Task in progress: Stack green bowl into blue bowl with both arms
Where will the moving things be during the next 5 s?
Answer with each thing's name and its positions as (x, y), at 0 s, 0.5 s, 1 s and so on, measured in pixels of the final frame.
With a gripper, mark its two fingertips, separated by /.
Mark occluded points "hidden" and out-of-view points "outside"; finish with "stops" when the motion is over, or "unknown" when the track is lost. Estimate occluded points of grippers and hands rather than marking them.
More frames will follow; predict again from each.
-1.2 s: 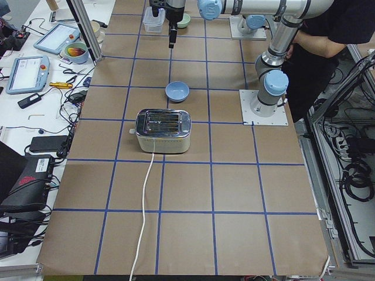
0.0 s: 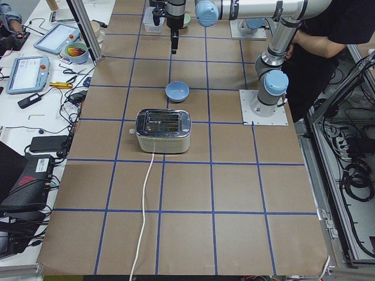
blue bowl: (177, 92) (177, 92) (177, 92) (176, 91) (174, 90) (177, 73) (180, 55) (181, 49) stops
green bowl: (181, 20) (181, 20) (181, 20) (181, 20) (181, 20) (179, 15) (177, 9) hidden hidden hidden (180, 30)
left gripper: (174, 54)/(174, 51) (175, 70)/(175, 66) (176, 87)/(176, 82) (175, 86)/(175, 82) (174, 84)/(174, 81) (176, 67)/(176, 65) (178, 50)/(178, 48) (176, 45)/(176, 43) (170, 47)/(170, 44) (164, 49)/(165, 46) (163, 51)/(163, 48)
right gripper: outside outside outside outside (180, 19)/(180, 16) (179, 12)/(179, 10) (177, 6)/(177, 4) (176, 5)/(176, 3) (177, 8)/(177, 6) (178, 11)/(178, 9) (179, 24)/(179, 22)

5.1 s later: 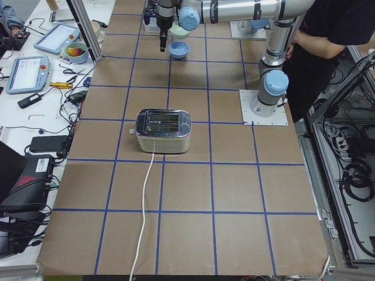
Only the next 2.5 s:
green bowl: (180, 30) (179, 36) (179, 41) (179, 46) stops
left gripper: (162, 52)/(163, 49) (165, 51)/(165, 48) (167, 50)/(167, 47) (169, 50)/(169, 47) stops
right gripper: (179, 26)/(179, 24) (179, 30)/(179, 27) (180, 33)/(180, 31) (180, 37)/(180, 34) outside outside

